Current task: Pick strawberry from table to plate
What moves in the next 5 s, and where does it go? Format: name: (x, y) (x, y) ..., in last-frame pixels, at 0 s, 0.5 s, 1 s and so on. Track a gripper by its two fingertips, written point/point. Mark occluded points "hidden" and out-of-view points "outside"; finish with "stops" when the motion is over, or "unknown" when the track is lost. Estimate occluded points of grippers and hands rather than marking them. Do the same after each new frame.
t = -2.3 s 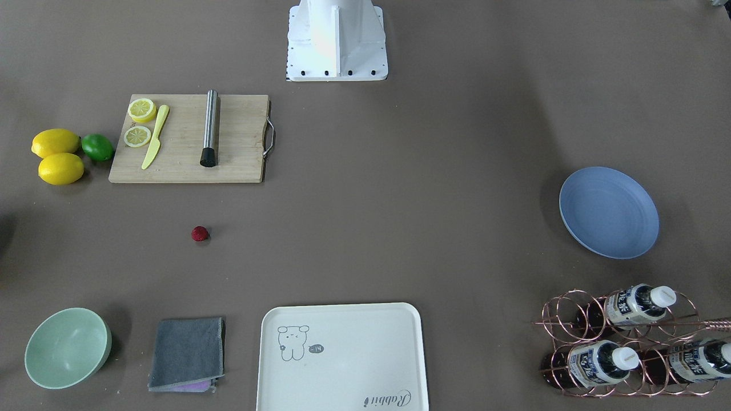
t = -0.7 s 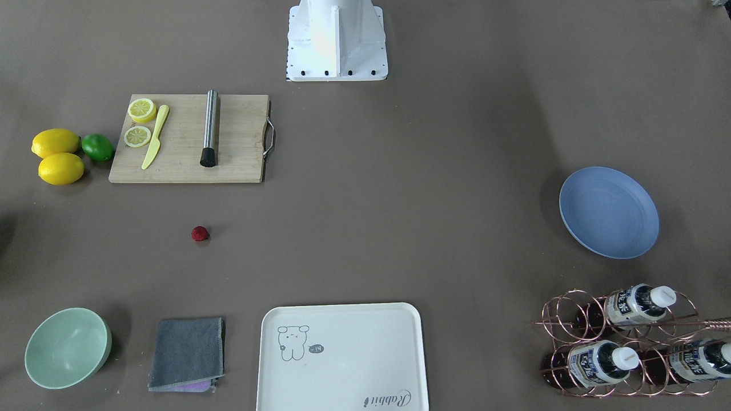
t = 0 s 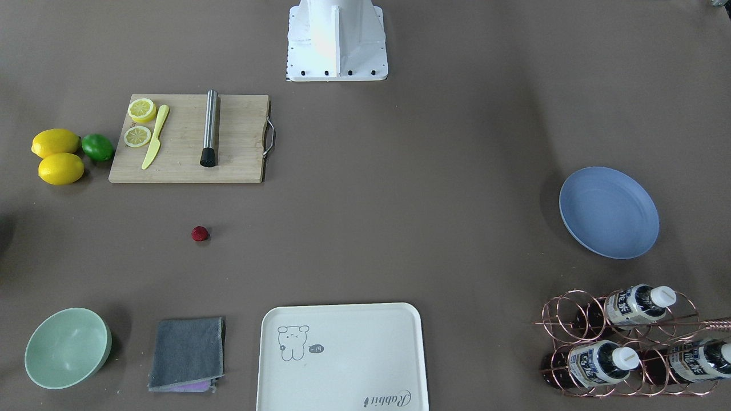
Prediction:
blue plate: (609, 212) (609, 212) (609, 212) (609, 212) (609, 212) (607, 212) (602, 212) (598, 211) (556, 211) (478, 213) (408, 207)
robot's left gripper: outside outside outside outside/(709, 204) (694, 216)/(659, 209) (678, 215)/(648, 209) (664, 214)/(641, 209) (647, 213)/(645, 213) (623, 211)/(622, 211) (528, 209)/(526, 209) (431, 205)/(429, 205)
robot's right gripper: outside outside outside outside (5, 187)/outside (3, 189)/outside (2, 190)/outside (3, 190)/outside (28, 199)/outside (45, 199)/outside (48, 199)/outside

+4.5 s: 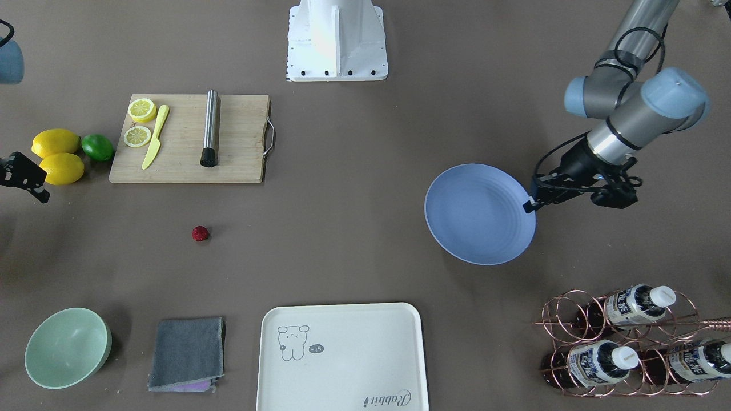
blue plate: (480, 213) (409, 207) (346, 202) stops
robot's left gripper: (530, 209)/(528, 209) (432, 205)/(431, 205) (395, 194)/(394, 194) (404, 195)/(390, 194) (476, 198)/(439, 193) (570, 201)/(532, 194) (590, 196)/(552, 188) stops
robot's right gripper: (45, 199)/outside (48, 199)/outside (54, 199)/(6, 207) (87, 205)/(40, 214) (160, 213)/(115, 218) (205, 222)/(162, 225) (233, 231)/(192, 233) (234, 230)/(196, 231) (222, 236)/(183, 238) (216, 238)/(179, 240) (213, 236)/(183, 237)

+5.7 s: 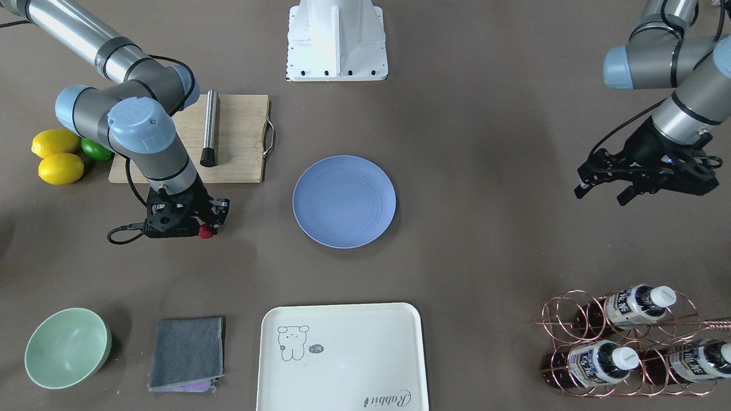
red strawberry: (206, 231) (242, 219) (279, 207) (312, 197) (335, 191) (341, 191) (343, 195) (346, 198) stops
robot's left gripper: (617, 202)/(577, 195) outside/(691, 189) outside outside outside stops
robot's right gripper: (214, 232)/(200, 232) (234, 226)/(220, 227) (279, 214)/(265, 214) (324, 197)/(310, 197) (347, 192)/(333, 192) (348, 198)/(335, 197) (348, 200)/(334, 199) (356, 200)/(329, 198) (359, 201)/(317, 199) (277, 200)/(229, 201) (124, 208)/(65, 216)

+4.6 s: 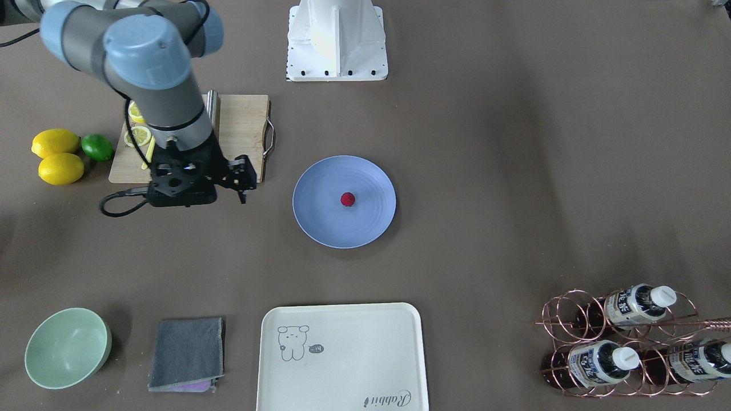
robot's right gripper: (243, 201)/(193, 204) (75, 207)/(13, 218) outside outside outside outside outside outside outside stops

